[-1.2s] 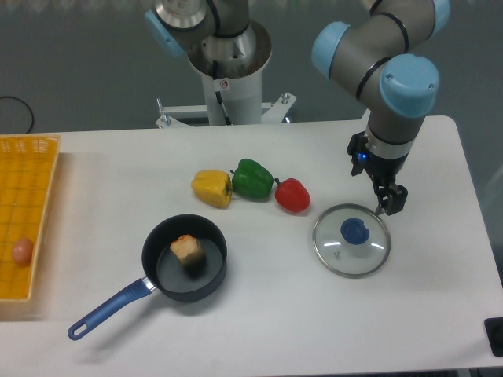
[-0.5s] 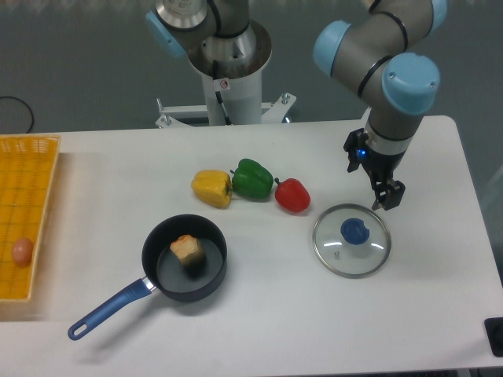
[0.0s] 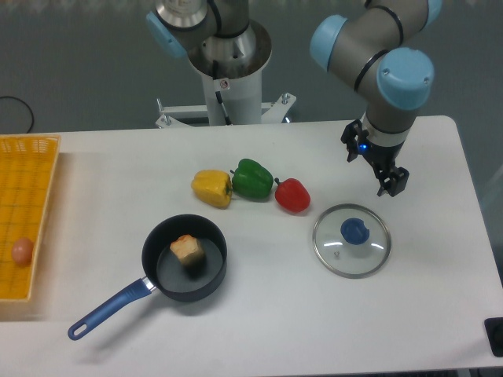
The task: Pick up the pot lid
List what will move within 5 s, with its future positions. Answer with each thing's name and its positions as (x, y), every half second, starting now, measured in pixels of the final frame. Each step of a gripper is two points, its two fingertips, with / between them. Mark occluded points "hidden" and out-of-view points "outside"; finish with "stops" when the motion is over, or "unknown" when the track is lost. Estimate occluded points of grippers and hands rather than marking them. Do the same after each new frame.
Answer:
gripper: (383, 190)/(354, 159) (360, 208)/(331, 178) (372, 240)/(346, 206) (367, 241)/(345, 206) (367, 244)/(346, 209) (371, 249)/(349, 214) (370, 252)/(349, 218) (368, 253)/(347, 219) (365, 250)/(349, 223) stops

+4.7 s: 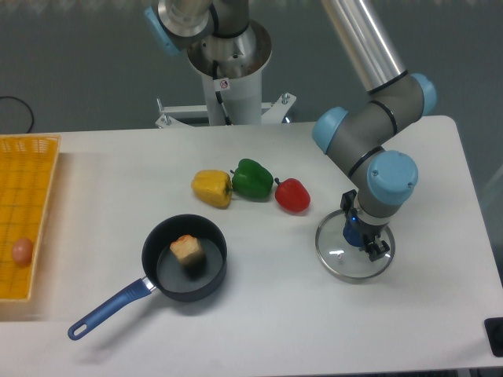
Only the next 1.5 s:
gripper: (364, 249)/(350, 224) (365, 248)/(351, 225) (367, 244)/(353, 221) (368, 232)/(353, 209)

